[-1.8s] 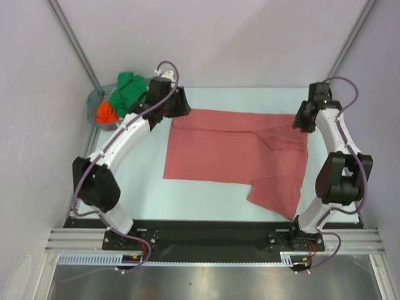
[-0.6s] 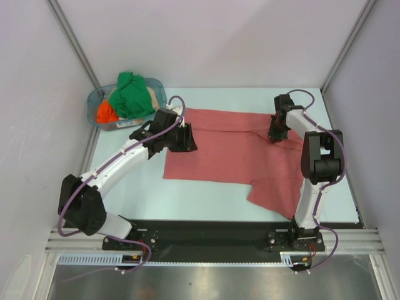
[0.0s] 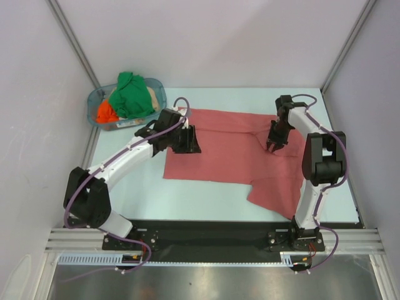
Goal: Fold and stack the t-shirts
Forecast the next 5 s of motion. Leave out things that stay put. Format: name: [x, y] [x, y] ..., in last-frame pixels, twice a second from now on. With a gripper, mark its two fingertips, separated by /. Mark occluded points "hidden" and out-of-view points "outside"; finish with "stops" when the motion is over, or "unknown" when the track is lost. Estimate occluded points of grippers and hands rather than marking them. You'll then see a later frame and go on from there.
salmon red t-shirt: [242, 153] [242, 153] [242, 153] [242, 153] [242, 153] [242, 153] [242, 153] [244, 143] [242, 136] stops
robot's left gripper: [192, 151]/[200, 151] [192, 149]/[199, 149] [159, 174]/[167, 170] [163, 177]/[169, 172] [165, 179]/[172, 174] [162, 176]/[168, 172] [166, 174]/[166, 174] [166, 153]/[166, 153] [172, 128]/[172, 128] stops
robot's right gripper: [268, 150]/[272, 151] [296, 150]/[305, 157] [292, 186]/[301, 196] [295, 194]/[301, 200] [295, 197]/[297, 199] [296, 197]/[296, 197] [297, 196]/[297, 196] [306, 163]/[306, 163] [306, 136]/[306, 136] [301, 128]/[301, 128] [300, 127]/[300, 127]

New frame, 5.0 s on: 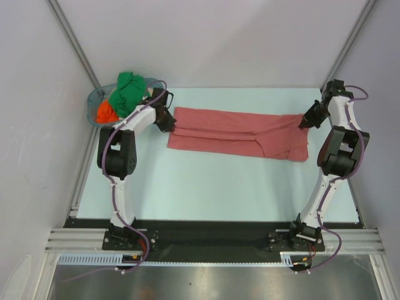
robot's left gripper: [173, 130]/[173, 130] [172, 129]/[173, 129] [169, 123]/[175, 121] [191, 138]/[195, 137] [190, 143]/[194, 142] [189, 143]/[193, 142] [186, 140]/[190, 139] [180, 141]/[184, 140] stops
robot's right gripper: [300, 127]/[300, 127] [298, 127]/[299, 128] [271, 124]/[277, 127] [247, 145]/[247, 145] [250, 140]/[251, 140] [249, 132]/[251, 132] [294, 123]/[301, 128] [301, 155]/[306, 161] [303, 157]/[304, 157] [314, 154]/[314, 154] [314, 158]/[317, 160]

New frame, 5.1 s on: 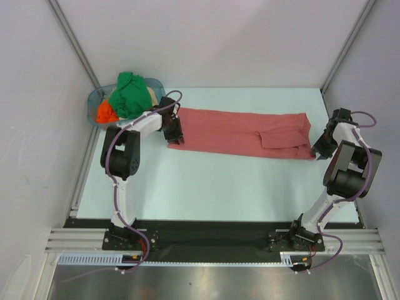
robot's left gripper: [179, 143]/[183, 142] [179, 143]/[183, 142] [179, 143]/[183, 142] [179, 143]/[183, 142] [179, 143]/[183, 142] [179, 143]/[182, 142] [177, 145]/[185, 143] [184, 136]/[193, 135] [180, 149]/[189, 148] [186, 174]/[196, 174] [182, 144]/[202, 150]
robot's right gripper: [314, 156]/[318, 159] [309, 159]/[311, 161] [322, 160]/[322, 160] [313, 156]/[319, 160] [312, 159]/[312, 159] [318, 159]/[318, 159] [319, 145]/[328, 152] [276, 137]/[286, 148] [274, 136]/[289, 147] [270, 127]/[287, 134] [266, 115]/[284, 121]

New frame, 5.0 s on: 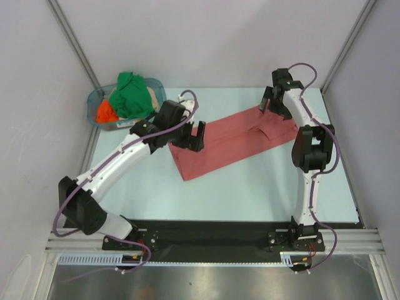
salmon red t-shirt: [239, 139] [238, 139] [238, 139] [240, 143] [246, 152] [242, 155] [240, 154] stops
robot's left gripper: [183, 141]/[202, 146] [189, 145]/[204, 155] [185, 154]/[201, 163] [199, 168]/[215, 175] [231, 199]/[247, 207] [232, 184]/[249, 194] [227, 184]/[243, 193] [235, 188]/[252, 193] [230, 181]/[248, 189] [192, 192]/[204, 196] [192, 206]/[204, 207]
robot's right gripper: [265, 113]/[283, 119] [252, 116]/[269, 125] [255, 124]/[271, 131] [250, 124]/[267, 127] [240, 125]/[258, 125] [244, 111]/[263, 113] [247, 119]/[265, 120] [231, 117]/[248, 115] [230, 103]/[249, 103] [260, 152]/[271, 155] [265, 209]/[272, 213]

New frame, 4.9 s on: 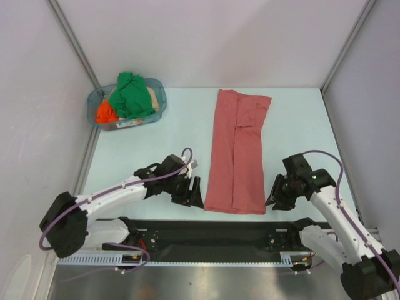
salmon red t-shirt: [238, 152] [238, 152] [238, 152] [238, 152] [237, 153] [236, 154] [237, 142] [237, 137] stops
robot's left gripper: [191, 204]/[203, 206] [197, 203]/[208, 204] [204, 204]/[212, 204] [208, 204]/[210, 205] [209, 210]/[209, 210] [207, 209]/[207, 209] [220, 140]/[220, 140] [213, 137]/[213, 137] [206, 135]/[212, 133] [226, 143]/[231, 142] [223, 137]/[229, 137]
robot's right gripper: [266, 204]/[272, 208] [263, 207]/[269, 212] [261, 205]/[268, 211] [261, 206]/[266, 210] [265, 208]/[265, 208] [267, 211]/[267, 211] [269, 145]/[269, 145] [265, 138]/[265, 138] [265, 131]/[270, 134] [253, 148]/[258, 150] [248, 132]/[254, 134]

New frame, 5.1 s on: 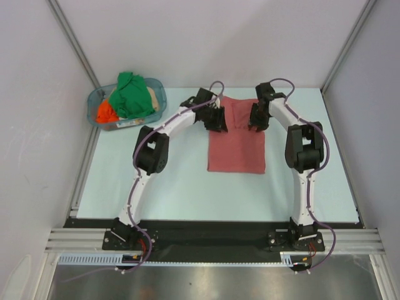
salmon red t-shirt: [237, 136] [237, 136] [237, 136] [237, 136] [237, 136] [236, 137] [233, 147] [231, 153] [230, 149] [230, 143] [229, 142]
robot's left gripper: [221, 131]/[227, 131] [197, 145]/[209, 141] [207, 168]/[212, 158] [209, 174]/[212, 165] [209, 173]/[211, 165] [209, 169]/[209, 167] [207, 178]/[207, 178] [203, 191]/[203, 191] [204, 145]/[204, 145] [202, 126]/[202, 126] [200, 126]/[200, 126]
robot's right gripper: [250, 129]/[257, 131] [261, 146]/[275, 155] [257, 169]/[262, 182] [260, 166]/[261, 175] [260, 167]/[261, 174] [259, 167]/[260, 171] [260, 177]/[260, 177] [263, 192]/[263, 192] [261, 143]/[261, 143] [253, 118]/[253, 118] [249, 117]/[249, 117]

